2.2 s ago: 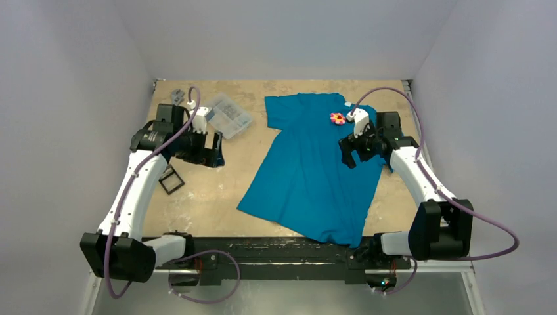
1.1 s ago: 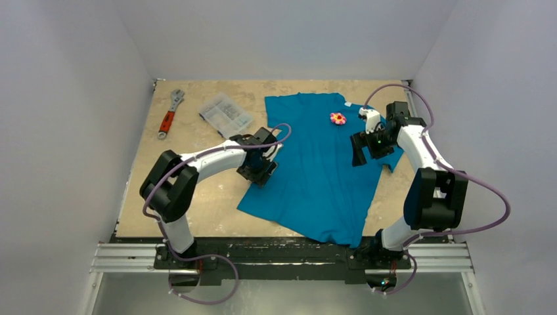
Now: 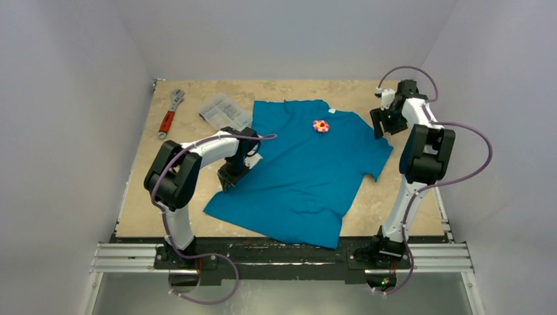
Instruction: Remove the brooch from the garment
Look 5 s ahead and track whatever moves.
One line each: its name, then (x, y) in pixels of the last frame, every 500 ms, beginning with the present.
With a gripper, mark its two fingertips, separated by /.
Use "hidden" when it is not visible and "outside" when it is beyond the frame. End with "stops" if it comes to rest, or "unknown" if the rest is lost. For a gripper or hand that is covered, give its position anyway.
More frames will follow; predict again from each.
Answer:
pink flower brooch: (321, 126) (323, 134) (336, 151) (344, 161) (344, 161) (344, 161) (342, 164) (342, 164) (339, 167) (335, 171) (329, 175)
teal T-shirt: (299, 171) (298, 172) (302, 175) (305, 178) (305, 178) (306, 182) (307, 184) stops
robot's left gripper: (225, 190)/(226, 191) (215, 184)/(216, 185) (222, 154)/(223, 155) (239, 150)/(250, 167) (283, 188)/(286, 197) (259, 206)/(259, 213) (258, 181)/(263, 199) (253, 163)/(264, 183) (252, 161)/(264, 180) (260, 160)/(270, 180) (266, 164)/(274, 184)
robot's right gripper: (377, 138)/(391, 134) (385, 160)/(386, 160) (395, 204)/(395, 204) (387, 170)/(403, 162) (367, 168)/(375, 165) (369, 189)/(377, 184) (354, 164)/(365, 152) (338, 169)/(346, 157) (340, 166)/(342, 163) (333, 168)/(333, 168) (326, 175)/(326, 175)

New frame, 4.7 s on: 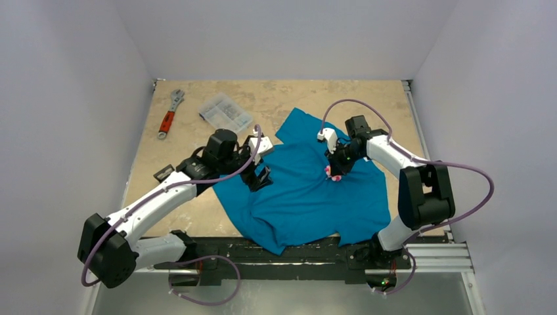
pink flower brooch: (333, 173) (324, 177) (318, 182) stops
teal T-shirt: (306, 185) (301, 188) (297, 190) stops
robot's left gripper: (263, 161)/(273, 181) (273, 173)/(277, 195) (294, 187)/(292, 196) (300, 184)/(298, 195) (308, 189)/(308, 192) (311, 189)/(310, 193) (313, 188)/(312, 191) (316, 185)/(316, 186) (304, 174)/(303, 183) (306, 188)/(304, 197) (314, 188)/(312, 195)
robot's right gripper: (332, 174)/(332, 174) (322, 178)/(322, 177) (317, 181)/(317, 181) stops

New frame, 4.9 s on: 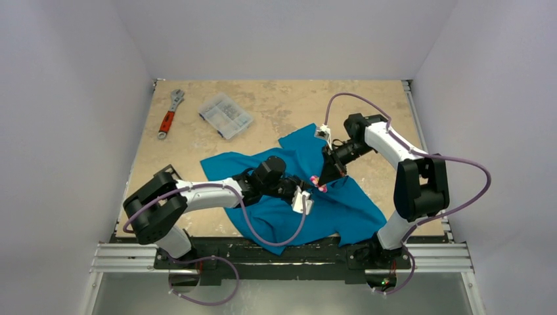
pink flower brooch: (319, 183) (321, 184) (324, 182) (324, 170) (326, 173) (327, 172) (324, 171) (323, 169) (323, 169) (324, 169) (324, 161)
teal T-shirt: (297, 191) (297, 192) (296, 193) (294, 195) (293, 197) (293, 197) (292, 196) (291, 196) stops
robot's left gripper: (314, 187)/(311, 197) (316, 185)/(315, 187) (318, 181)/(318, 182) (319, 171)/(319, 173) (320, 174)/(320, 176) (321, 172)/(321, 173) (303, 147)/(306, 157) (303, 155)/(305, 160) (313, 161)/(314, 169) (314, 156)/(317, 168) (305, 149)/(311, 156)
robot's right gripper: (318, 183)/(318, 183) (318, 184)/(318, 184) (330, 172)/(332, 163) (328, 177)/(330, 167) (324, 179)/(325, 171) (323, 177)/(323, 174) (322, 176)/(322, 174) (323, 172)/(323, 171) (323, 174)/(323, 173) (323, 174)/(323, 174) (323, 163)/(323, 162)

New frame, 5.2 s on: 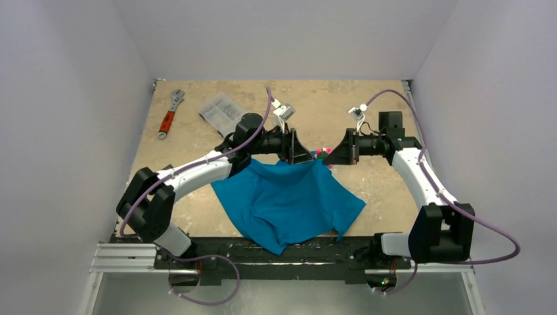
robot's left gripper: (308, 152)/(315, 157) (315, 150)/(319, 153) (320, 147)/(322, 150) (321, 147)/(322, 148) (320, 147)/(321, 148) (317, 148)/(320, 152) (319, 146)/(322, 149) (320, 147)/(322, 149) (320, 147)/(322, 148) (321, 146)/(323, 149) (317, 148)/(319, 151)

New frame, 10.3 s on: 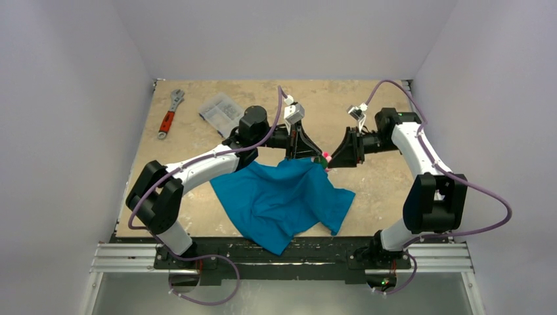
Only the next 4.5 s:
pink flower brooch: (323, 161) (321, 161) (319, 162) (319, 162) (318, 160) (318, 164) (319, 173) (319, 173) (318, 173) (317, 168)
robot's left gripper: (322, 153)/(322, 154) (322, 153)/(322, 154) (323, 153)/(323, 154) (319, 157)/(319, 159) (320, 155)/(320, 157) (321, 157)/(321, 159) (319, 166)/(319, 168) (320, 166)/(320, 167) (319, 165)/(319, 167) (303, 151)/(308, 161)
robot's right gripper: (328, 164)/(327, 160) (327, 165)/(326, 162) (326, 158)/(326, 157) (326, 162)/(326, 162) (325, 158)/(325, 158) (323, 158)/(323, 157) (325, 171)/(325, 162) (319, 180)/(318, 169) (317, 171)/(317, 171) (316, 168)/(316, 168)

